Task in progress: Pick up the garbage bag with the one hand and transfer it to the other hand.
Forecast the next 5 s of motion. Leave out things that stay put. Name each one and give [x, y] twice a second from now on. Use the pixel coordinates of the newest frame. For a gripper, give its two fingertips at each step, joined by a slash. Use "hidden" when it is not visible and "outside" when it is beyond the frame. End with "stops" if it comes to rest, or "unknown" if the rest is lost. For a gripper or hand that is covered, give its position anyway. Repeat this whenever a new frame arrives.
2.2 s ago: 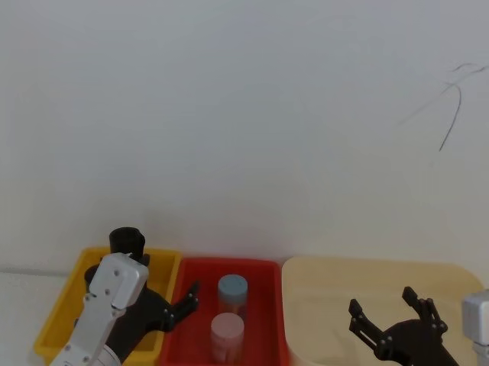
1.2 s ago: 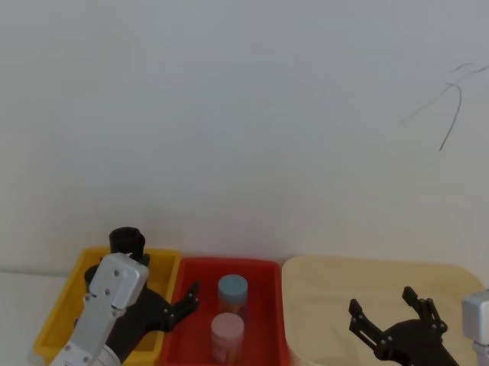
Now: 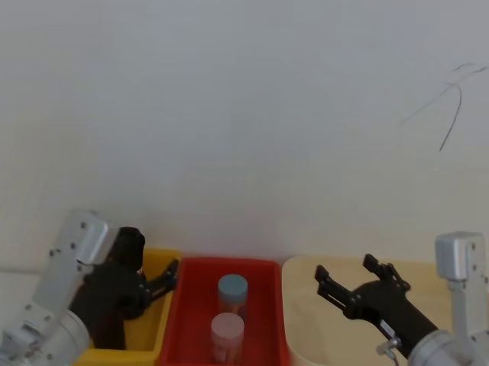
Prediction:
robot's left gripper: [124, 239]/[173, 265] [65, 252]/[114, 275] [37, 269]/[84, 291] [55, 274]/[99, 297] [68, 277]/[110, 300] [70, 279]/[112, 299] [79, 278]/[120, 298] [85, 278]/[127, 297] [87, 278]/[129, 297] [83, 277]/[126, 296] [83, 273]/[126, 291]
robot's right gripper: [317, 269]/[364, 256] [284, 262]/[329, 249] [266, 278]/[310, 264] [247, 293]/[291, 277] [233, 311]/[276, 293] [219, 326]/[261, 305] [212, 336]/[253, 315] [206, 340]/[246, 318] stops

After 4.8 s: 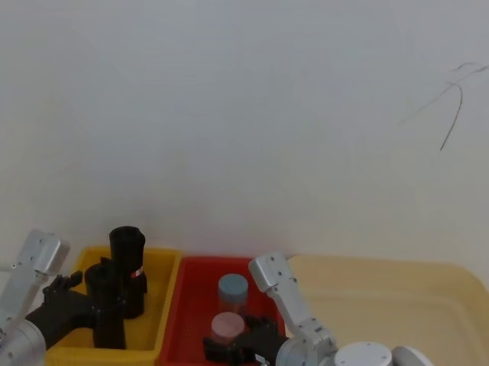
black garbage bag roll: [106, 306] [106, 306] [105, 305] [120, 280] [134, 255] [156, 223] [221, 200] [283, 217] [311, 241] [316, 260] [344, 273]
small jar with pink lid: [228, 338] [228, 338] [229, 336] [236, 313] [243, 290] [256, 260] [308, 227] [370, 232] [425, 263] [439, 303] [429, 291]
robot's left gripper: [82, 275]/[125, 294] [87, 270]/[129, 288] [96, 270]/[126, 284] [101, 272]/[123, 282] [112, 247]/[134, 257] [150, 186]/[173, 199] [218, 159]/[240, 172] [287, 180]/[306, 193] [312, 205]/[330, 218] [319, 224]/[336, 237] [347, 235]/[364, 249]
robot's right gripper: [204, 341]/[244, 318] [204, 339]/[244, 317] [210, 336]/[238, 321] [211, 335]/[237, 321] [213, 311]/[240, 297] [237, 252]/[266, 238] [288, 218]/[319, 205] [352, 220]/[385, 210] [414, 257]/[448, 252] [420, 292]/[453, 289] [410, 279]/[443, 277]

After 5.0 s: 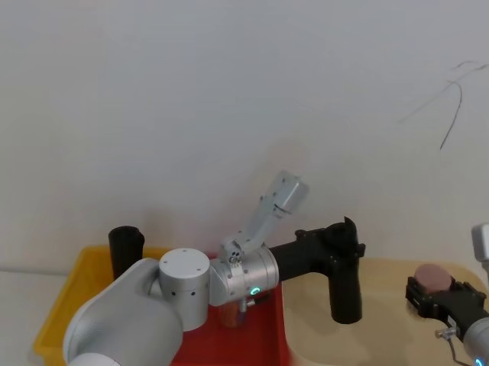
small jar with pink lid: [429, 291] [423, 290] [400, 310] [391, 317] stops
robot's right gripper: [410, 279]/[443, 277] [404, 280]/[436, 277] [395, 285]/[441, 280] [387, 285]/[435, 278] [364, 292]/[410, 280] [354, 298]/[397, 285] [348, 291]/[390, 277] [335, 288]/[376, 274] [324, 282]/[364, 268] [314, 280]/[353, 265] [312, 276]/[344, 265]

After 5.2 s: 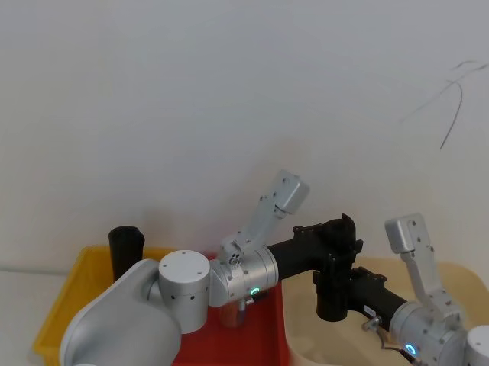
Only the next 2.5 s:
black garbage bag roll: [335, 269] [336, 268] [337, 268] [354, 281] [374, 297] [358, 296]
small jar with pink lid: [391, 317] [391, 317] [391, 317] [396, 316] [403, 314] [393, 316]
robot's left gripper: [343, 230]/[361, 244] [343, 230]/[361, 244] [336, 225]/[368, 250] stops
robot's right gripper: [315, 274]/[339, 266] [315, 273]/[337, 266] [316, 273]/[337, 265] [350, 261]/[373, 255] [374, 252]/[411, 246] [381, 251]/[423, 244]

